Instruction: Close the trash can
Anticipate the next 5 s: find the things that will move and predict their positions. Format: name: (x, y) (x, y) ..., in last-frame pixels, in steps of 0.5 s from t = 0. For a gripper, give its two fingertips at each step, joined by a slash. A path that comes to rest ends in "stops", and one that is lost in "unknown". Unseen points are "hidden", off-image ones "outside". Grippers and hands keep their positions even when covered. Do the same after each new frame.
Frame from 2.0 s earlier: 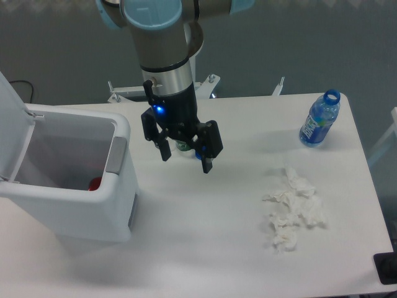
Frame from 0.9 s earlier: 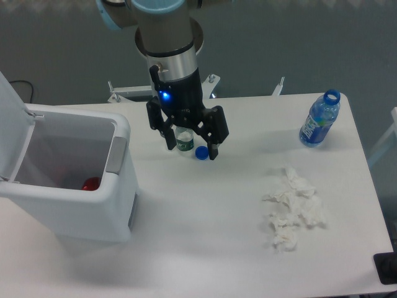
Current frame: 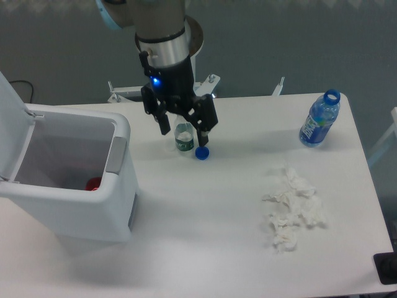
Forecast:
white trash can lid: (7, 124) (7, 124) (7, 124) (7, 124) (7, 124) (7, 124) (7, 124) (7, 124) (7, 124) (9, 120) (19, 127)
gripper: (202, 142)/(167, 131) (174, 123)/(142, 111) (131, 94)/(104, 79) (84, 75)/(52, 57) (29, 61)/(1, 36) outside outside outside outside outside (8, 102)/outside

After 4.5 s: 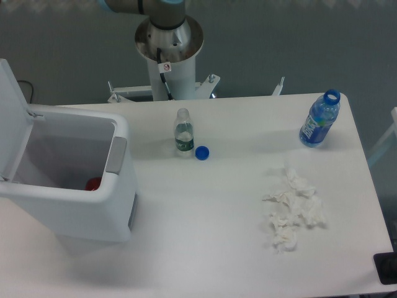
white trash can lid: (9, 120) (19, 127) (30, 134) (38, 139) (38, 140) (43, 141) (48, 143) (53, 145) (55, 148) stops
gripper: outside (8, 102)/outside (43, 109)/(8, 89) (67, 117)/(31, 101) (85, 126)/(48, 111) (105, 126)/(66, 113) (123, 126)/(80, 118) (132, 140)/(90, 133) (135, 151)/(93, 143) (137, 160)/(96, 152) (139, 161)/(98, 153)

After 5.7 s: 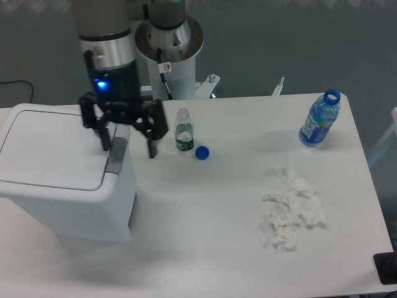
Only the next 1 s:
gripper: (144, 157)/(102, 149) (226, 146)/(180, 144) (285, 143)/(245, 133)

